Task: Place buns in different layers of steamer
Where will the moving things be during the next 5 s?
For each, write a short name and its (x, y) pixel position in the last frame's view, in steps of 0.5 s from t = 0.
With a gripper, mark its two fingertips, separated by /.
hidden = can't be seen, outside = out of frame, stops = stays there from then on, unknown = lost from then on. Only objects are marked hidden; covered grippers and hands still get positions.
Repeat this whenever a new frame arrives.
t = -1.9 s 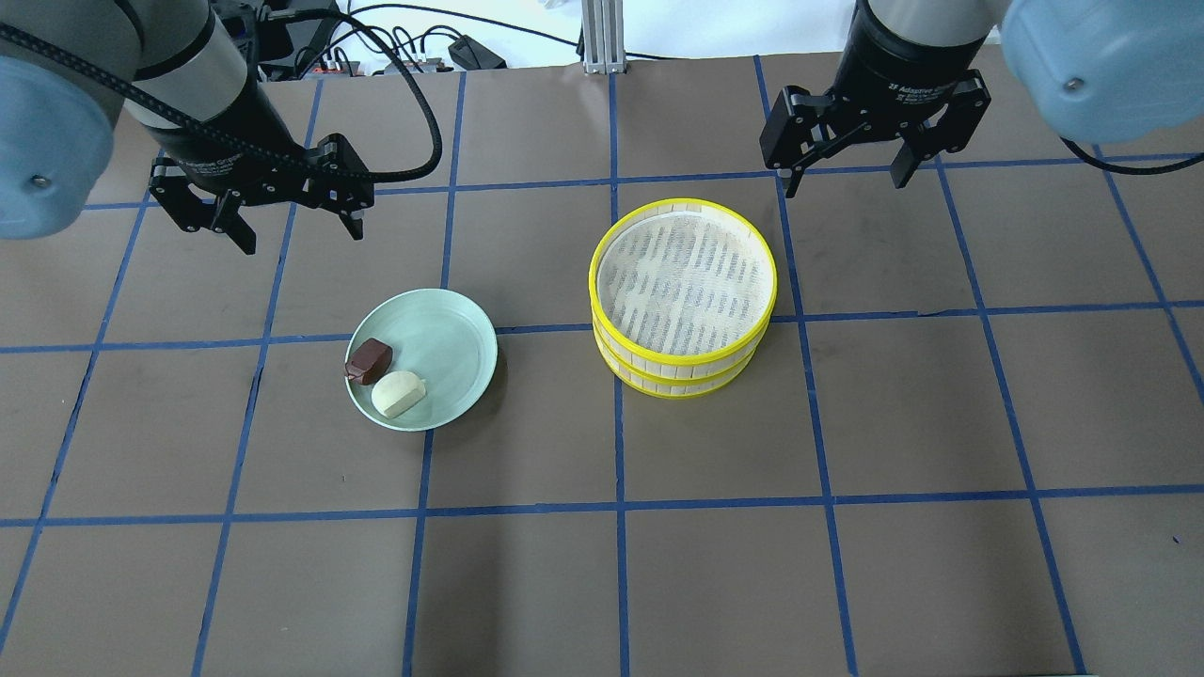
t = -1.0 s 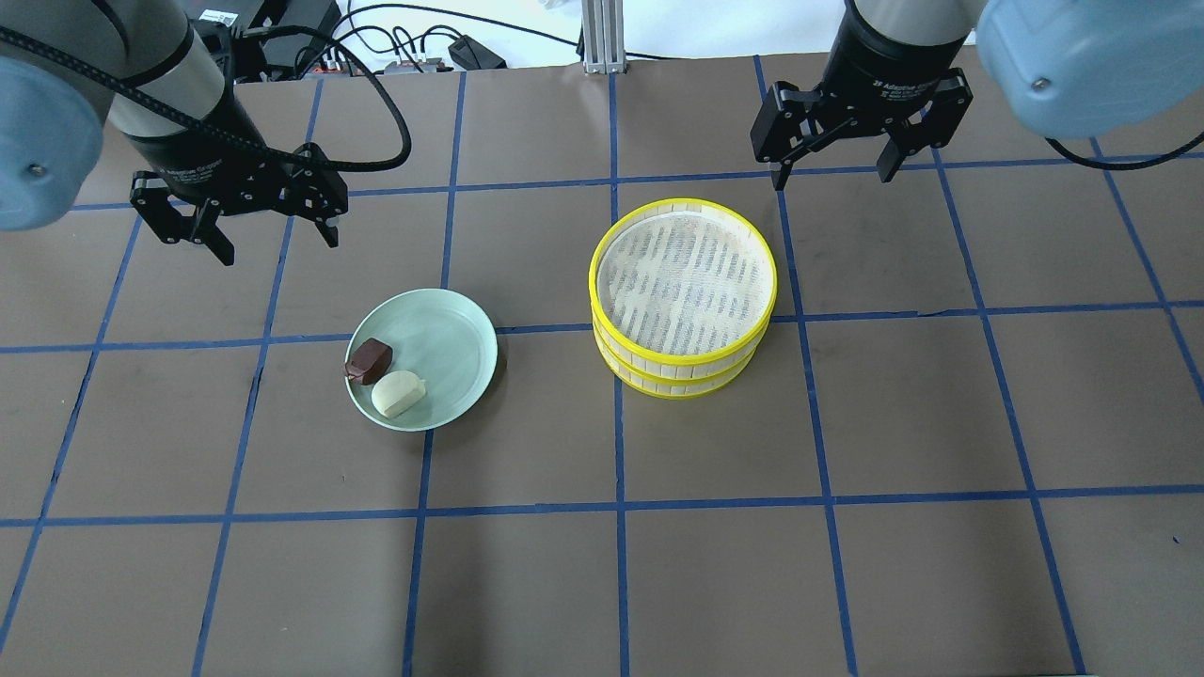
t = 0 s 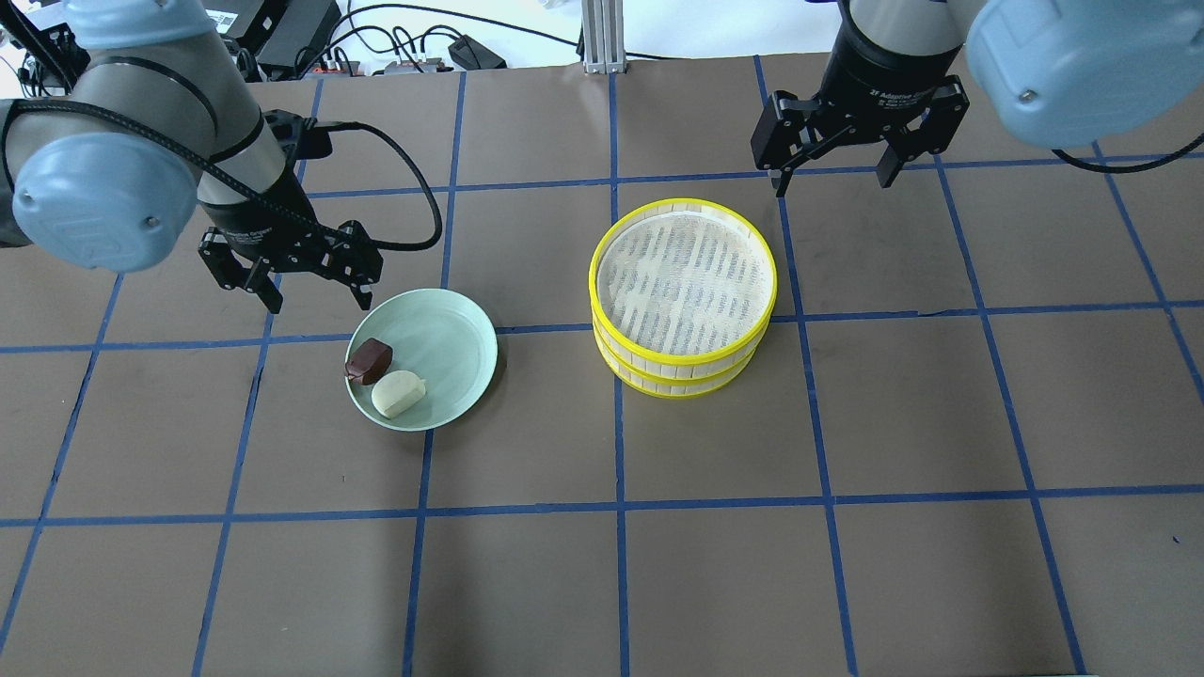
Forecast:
robot's left gripper: (284, 308)/(366, 304) (318, 341)/(391, 352) (332, 359)/(394, 376) (363, 354)/(414, 369) (374, 358)/(423, 373) (380, 361)/(427, 377) (387, 357)/(433, 381) (388, 349)/(429, 375) (391, 352)/(430, 380) (397, 359)/(433, 388) (396, 363)/(430, 391)
robot's right gripper: (782, 188)/(877, 180) (783, 189)/(879, 181) (783, 189)/(878, 182) (783, 190)/(879, 182) (783, 190)/(879, 182) (783, 190)/(879, 182) (783, 190)/(879, 182) (768, 205)/(859, 199) (744, 232)/(822, 227) (734, 260)/(805, 254) (734, 274)/(803, 268)

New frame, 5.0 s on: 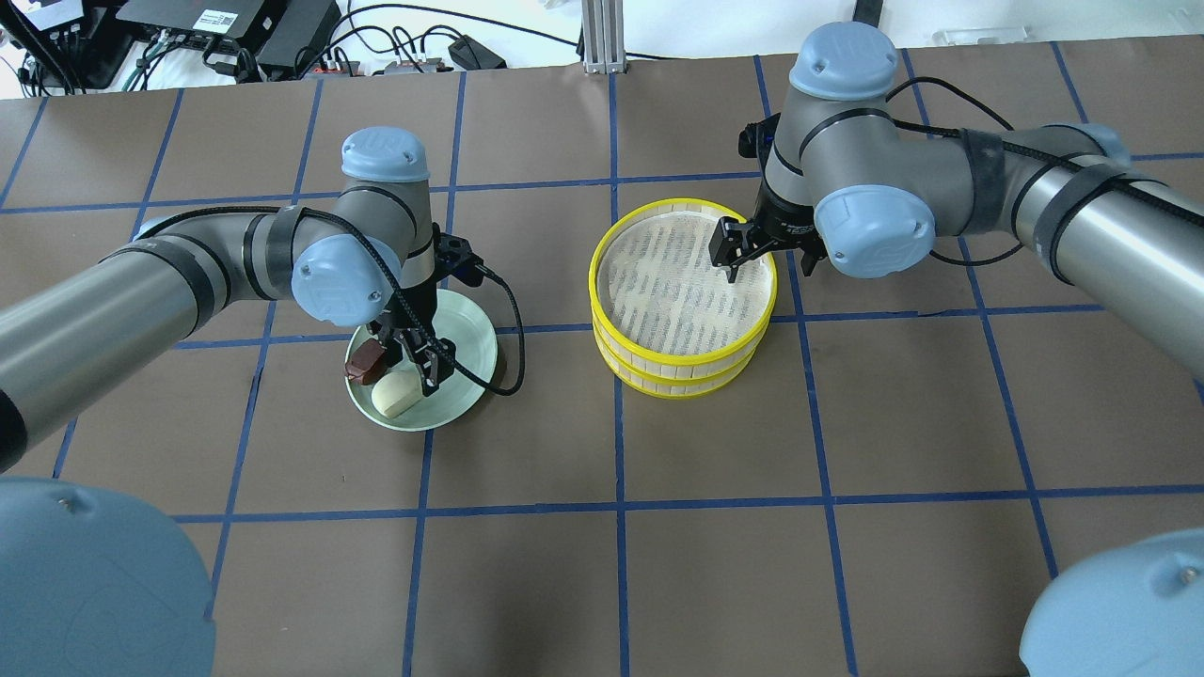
white bun: (397, 393) (395, 391) (395, 381) (392, 348) (384, 328) (375, 309) (369, 291) (429, 279) (507, 267) (590, 261) (638, 272)
yellow-rimmed steamer layer with cloth liner: (683, 288) (683, 288) (683, 288) (685, 288) (690, 279) (696, 270) (708, 261) (851, 251) (949, 253) (976, 261) (976, 264)
robot's left gripper: (396, 364)/(430, 391) (400, 367)/(430, 390) (411, 368)/(417, 373) (410, 333)/(414, 337) (400, 295)/(403, 298) (387, 277)/(392, 280) (384, 274)/(389, 277) (420, 258)/(425, 260) (518, 247)/(524, 249) (606, 235)/(611, 236) (653, 248)/(658, 249)
robot's right gripper: (734, 275)/(803, 269) (738, 278)/(796, 273) (747, 279)/(789, 276) (759, 279)/(777, 278) (765, 278)/(771, 278) (768, 270)/(774, 269) (787, 252)/(794, 251) (916, 230)/(923, 229) (1045, 231)/(1052, 230) (1055, 236)/(1061, 234) (1054, 239)/(1060, 237)

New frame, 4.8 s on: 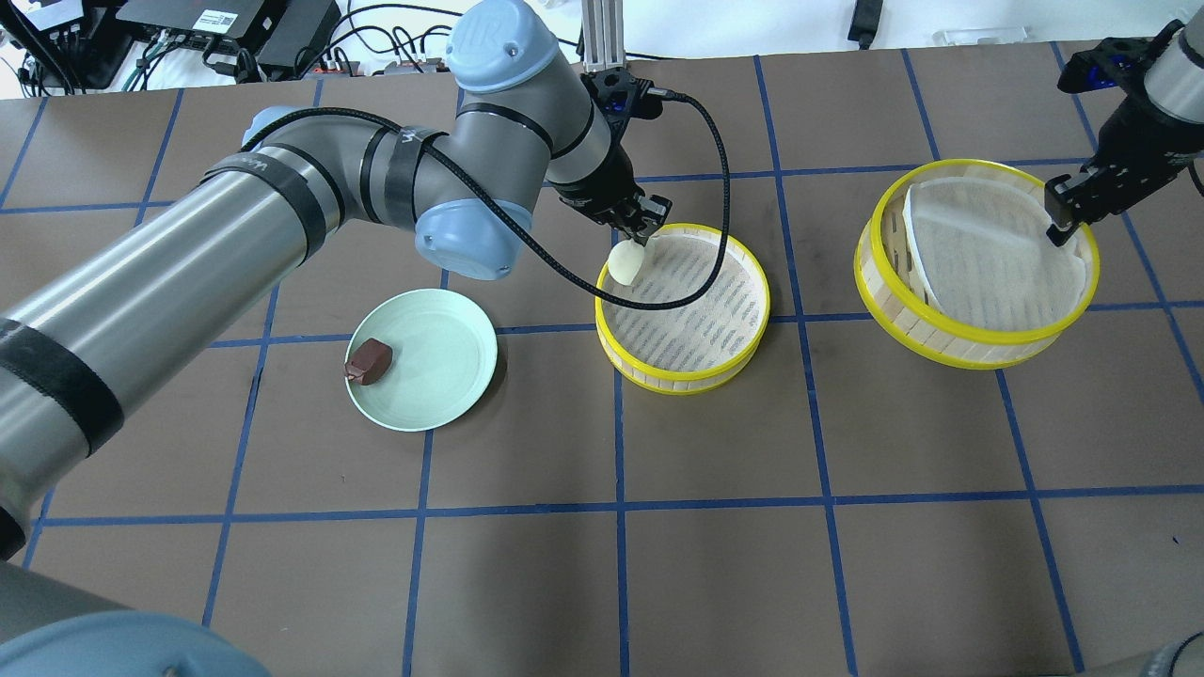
white bun: (626, 261) (654, 287) (671, 294) (685, 299) (685, 299) (685, 299) hidden hidden hidden hidden hidden
yellow-rimmed steamer layer with cloth liner: (976, 263) (976, 265) (976, 265) (974, 263) (928, 249) (817, 238) (715, 244) (691, 259) (681, 269) stops
robot's left gripper: (639, 236)/(644, 238) (666, 266)/(670, 267) (658, 273)/(674, 275) (590, 246)/(653, 258) (453, 235)/(525, 248) (346, 253)/(414, 273) (329, 317)/(392, 339) (342, 333)/(401, 354) (347, 341)/(405, 363) stops
robot's right gripper: (1054, 238)/(1060, 236) (1053, 240)/(1059, 238) (1053, 240)/(1059, 239) (1053, 239)/(1060, 237) (1027, 234)/(1033, 233) (899, 228)/(906, 228) (783, 242)/(790, 242) (764, 260)/(771, 261) (765, 271)/(772, 271) stops

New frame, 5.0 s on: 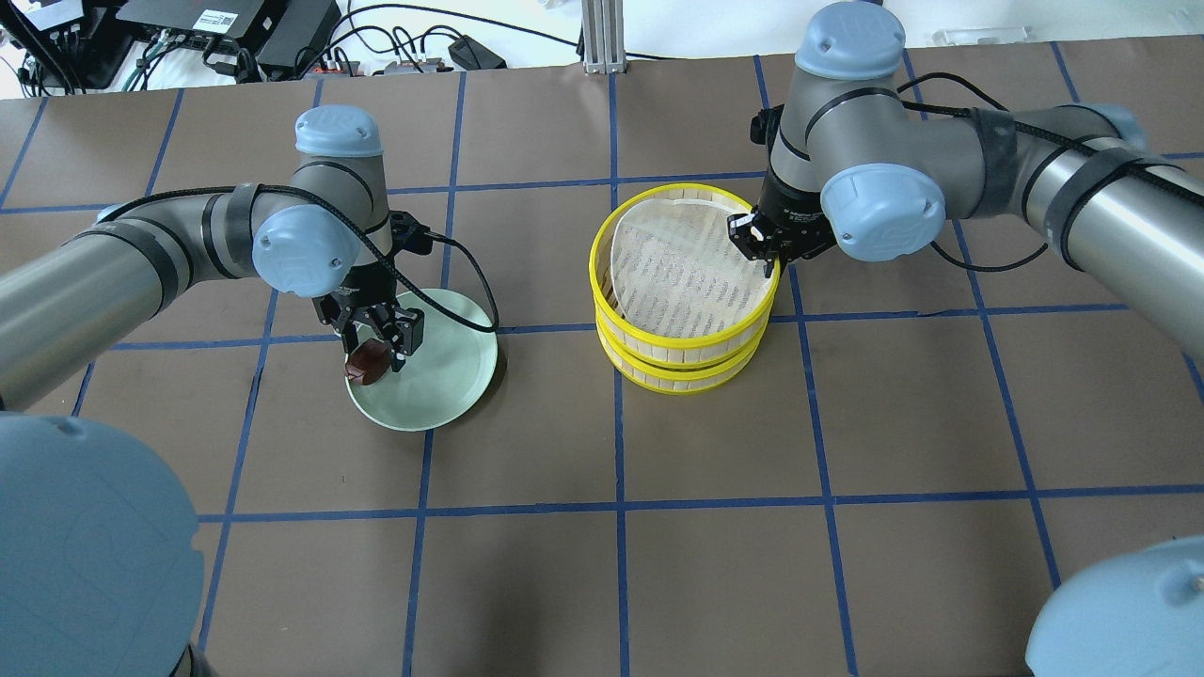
brown bun: (369, 361) (369, 356) (365, 343) (356, 319) (351, 301) (354, 294) (364, 289) (385, 279) (406, 270) (467, 263) (576, 257)
robot's left gripper: (352, 348)/(400, 367) (366, 353)/(387, 360) (367, 332)/(373, 334) (355, 304)/(362, 306) (354, 294)/(360, 296) (357, 284)/(362, 286) (363, 280)/(369, 282) (365, 277)/(371, 279) (377, 268)/(383, 270) (476, 239)/(482, 241) (597, 231)/(604, 232)
robot's right gripper: (769, 270)/(775, 270) (771, 275)/(778, 275) (771, 275)/(777, 275) (770, 275)/(777, 275) (770, 276)/(777, 276) (771, 276)/(777, 276) (767, 276)/(779, 276) (763, 273)/(785, 272) (762, 224)/(834, 225) (822, 193)/(908, 193) (871, 188)/(962, 185)

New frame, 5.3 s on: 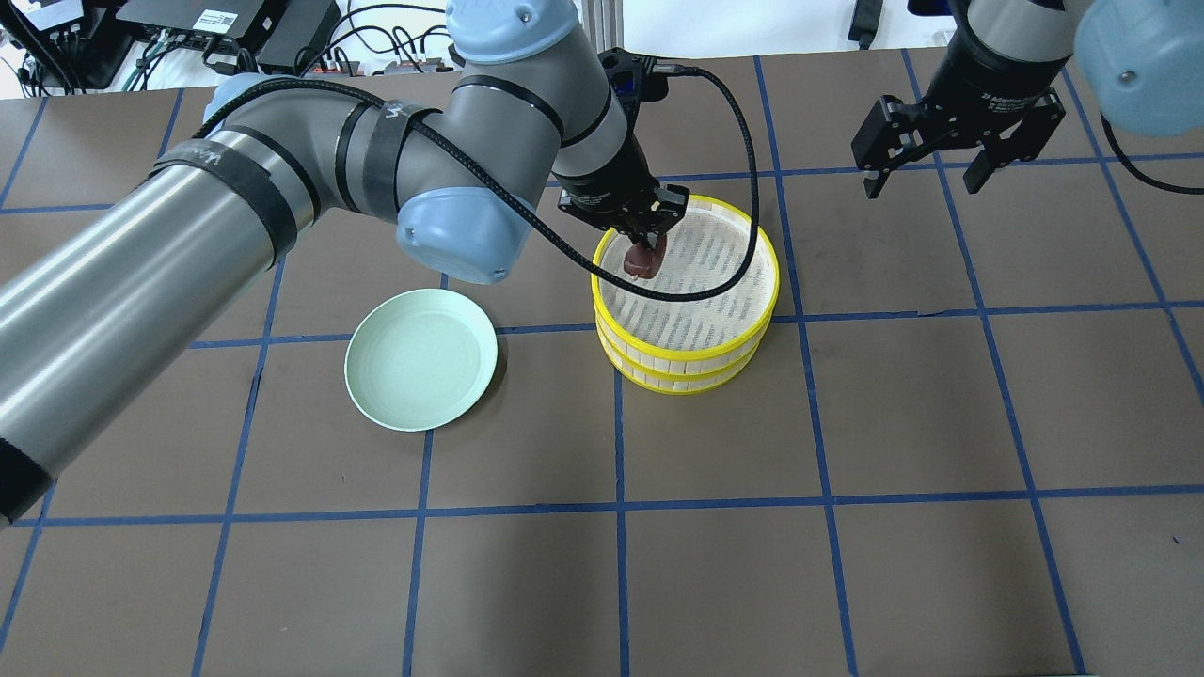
brown bun: (643, 254) (662, 255) (679, 258) (681, 266) stops
robot's left gripper: (644, 240)/(651, 241) (667, 242)/(675, 242) (646, 243)/(689, 246) (611, 240)/(684, 246) (549, 232)/(624, 238) (374, 221)/(458, 220) (272, 228)/(362, 217) (256, 232)/(345, 220) (248, 242)/(339, 229) (243, 243)/(335, 231) (238, 242)/(331, 232)
robot's right gripper: (873, 190)/(964, 186) (872, 194)/(963, 189) (872, 193)/(963, 187) (872, 192)/(963, 187) (872, 192)/(962, 187) (872, 192)/(962, 187) (872, 192)/(962, 186) (864, 187)/(957, 184) (831, 187)/(926, 187) stops

